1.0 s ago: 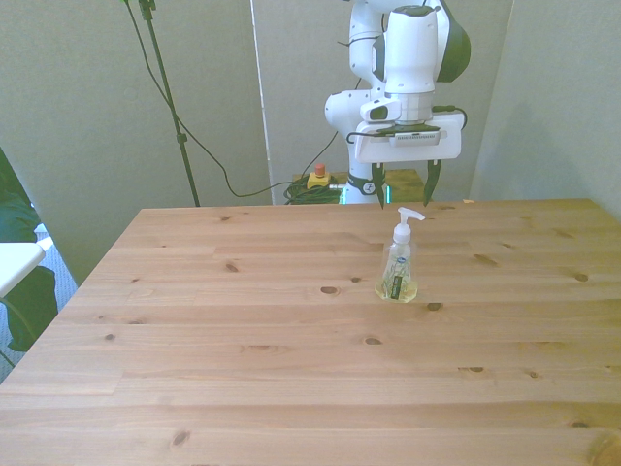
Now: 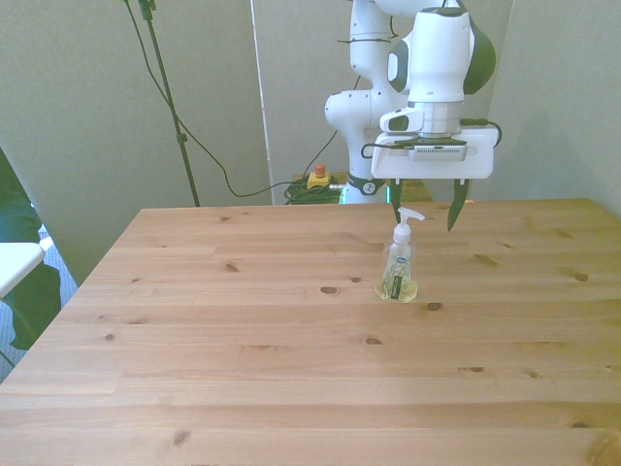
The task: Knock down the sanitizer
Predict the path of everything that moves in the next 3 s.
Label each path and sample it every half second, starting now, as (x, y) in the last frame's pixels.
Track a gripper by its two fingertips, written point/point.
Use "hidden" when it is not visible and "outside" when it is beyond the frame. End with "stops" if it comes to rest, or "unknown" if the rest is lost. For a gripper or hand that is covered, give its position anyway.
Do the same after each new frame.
clear sanitizer pump bottle: (399, 264) (399, 264) (399, 264) (398, 267) (396, 286) (390, 345) (390, 345)
robot gripper: (401, 228)/(449, 230) (396, 231)/(439, 235) (398, 235)/(422, 239) (400, 243)/(411, 245) (400, 263)/(405, 264) (399, 306)/(402, 306) (391, 317)/(395, 317)

